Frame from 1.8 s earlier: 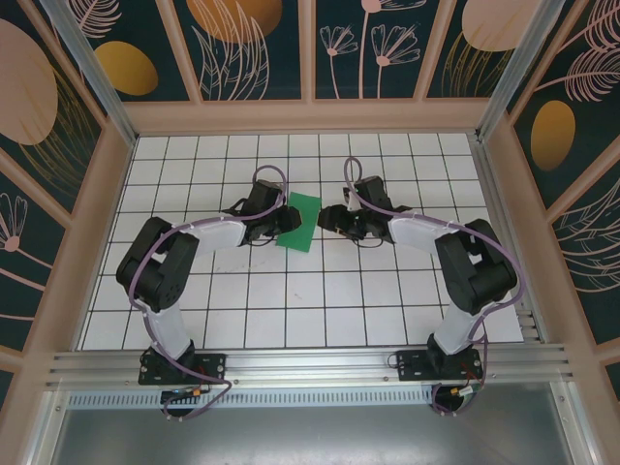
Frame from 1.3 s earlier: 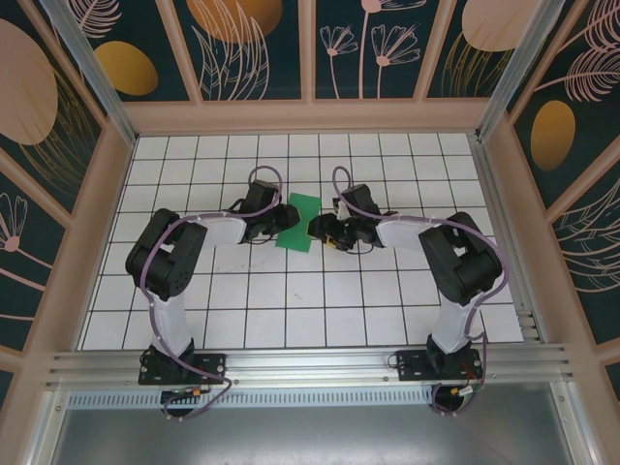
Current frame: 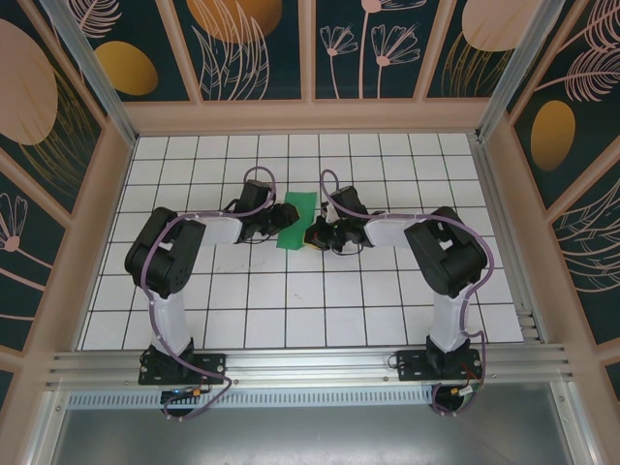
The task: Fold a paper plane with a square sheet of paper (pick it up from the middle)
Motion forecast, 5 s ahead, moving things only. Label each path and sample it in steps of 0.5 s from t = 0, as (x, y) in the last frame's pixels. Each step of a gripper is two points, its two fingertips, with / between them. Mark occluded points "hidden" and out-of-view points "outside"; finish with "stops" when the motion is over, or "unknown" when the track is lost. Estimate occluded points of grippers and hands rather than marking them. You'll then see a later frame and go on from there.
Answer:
green sheet of paper: (296, 220) (295, 232) (295, 233) (294, 230) (294, 228) stops
robot's right gripper: (304, 242)/(304, 242) (311, 255)/(311, 255) (310, 255)/(312, 256) (308, 250)/(308, 250) (299, 237)/(299, 237) (299, 238)/(299, 238) (297, 236)/(297, 236) (292, 233)/(292, 233) stops

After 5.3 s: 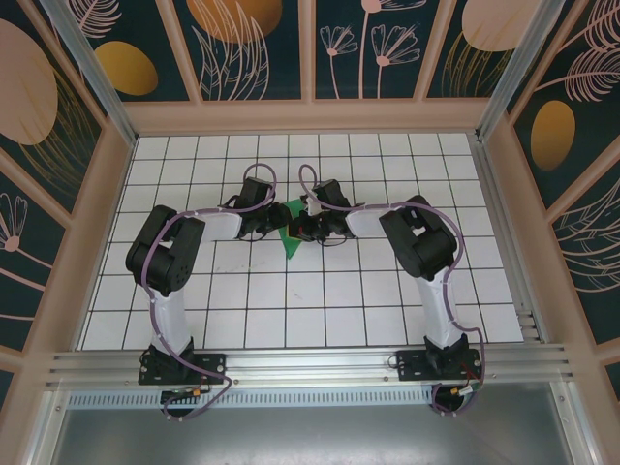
robot's left gripper: (283, 220)/(289, 217) (275, 216)/(281, 213) (263, 224)/(270, 221) (281, 227)/(282, 227) (282, 234)/(283, 234) (282, 234)/(283, 233) (282, 234)/(283, 233) (282, 233)/(283, 233) (282, 233)/(282, 233) (282, 233)/(283, 232) (282, 228)/(284, 227)
robot's right gripper: (288, 235)/(288, 235) (287, 234)/(288, 234) (285, 232)/(288, 233) (288, 233)/(288, 233) (288, 233)/(288, 233) (290, 235)/(290, 235) (289, 249)/(289, 249) (289, 250)/(289, 250) (289, 252)/(290, 252) (292, 240)/(296, 241) (296, 225)/(300, 226)

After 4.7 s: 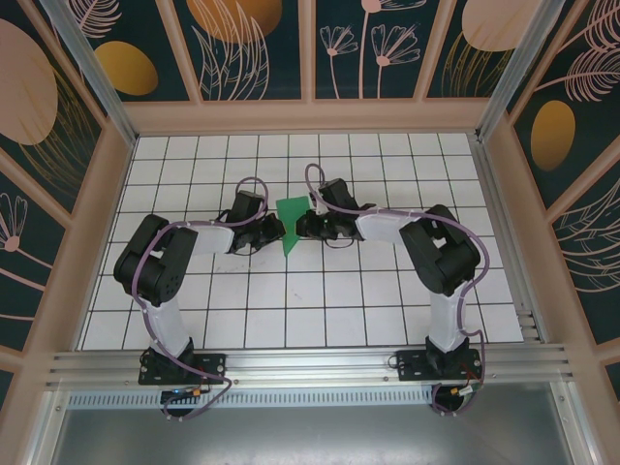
robot's right gripper: (297, 231)/(301, 232) (296, 227)/(300, 228) (295, 228)/(299, 229) (296, 229)/(300, 229) (297, 226)/(301, 227) (295, 196)/(299, 197) (296, 204)/(300, 205) (297, 205)/(301, 205) (297, 205)/(301, 205) (296, 204)/(300, 205) (300, 210)/(303, 211)

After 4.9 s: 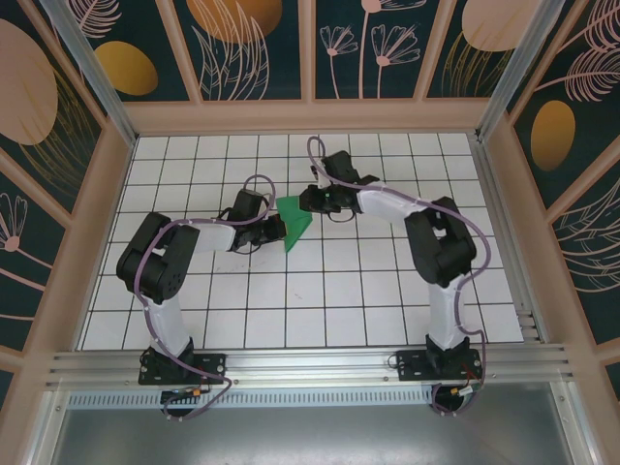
robot's right gripper: (301, 205)/(305, 206) (292, 244)/(292, 244) (288, 247)/(288, 247) (287, 246)/(287, 246) (288, 249)/(288, 249) (288, 249)/(288, 249) (292, 225)/(292, 225) (294, 236)/(295, 236) stops

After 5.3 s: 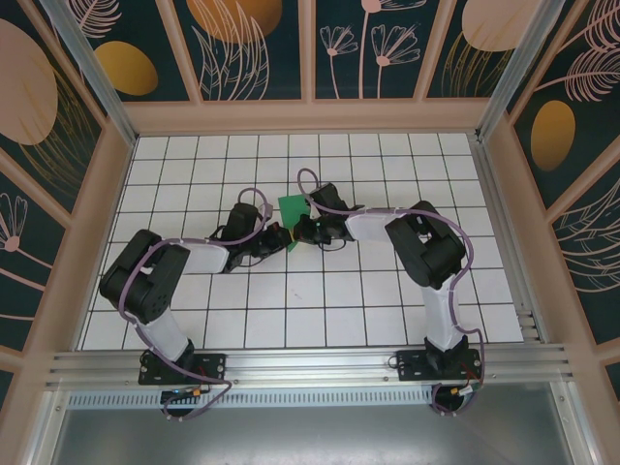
robot's left gripper: (292, 239)/(293, 239) (290, 244)/(290, 244) (291, 247)/(292, 247) (290, 248)/(291, 248) (290, 248)/(291, 248) (290, 248)/(291, 248) (290, 248)/(291, 248) (290, 248)/(291, 248) (290, 249)/(291, 249) (290, 248)/(291, 248) (279, 247)/(286, 245)
robot's right gripper: (295, 237)/(296, 237) (296, 236)/(297, 236) (296, 236)/(297, 236) (297, 235)/(297, 235) (305, 216)/(305, 216) (302, 219)/(303, 219) (299, 228)/(301, 228) (298, 231)/(300, 231) (301, 226)/(303, 226) (315, 208)/(317, 208) (319, 200)/(329, 202)

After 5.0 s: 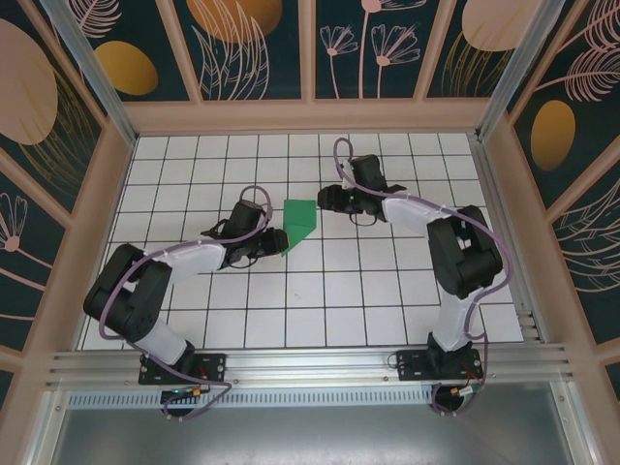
robot's left gripper: (278, 244)/(286, 242) (281, 237)/(290, 235) (295, 233)/(295, 233) (298, 230)/(298, 230) (298, 229)/(298, 229) (298, 231)/(298, 230) (289, 234)/(294, 233) (267, 231)/(284, 231) (274, 240)/(291, 248) (286, 241)/(300, 252) (297, 241)/(307, 251)
robot's right gripper: (319, 201)/(329, 202) (316, 215)/(327, 218) (319, 222)/(330, 225) (323, 220)/(332, 226) (319, 223)/(327, 230) (312, 223)/(318, 228) (313, 225)/(313, 225) (315, 221)/(315, 221) (315, 233)/(315, 233) (312, 236)/(312, 236) (314, 240)/(314, 240)

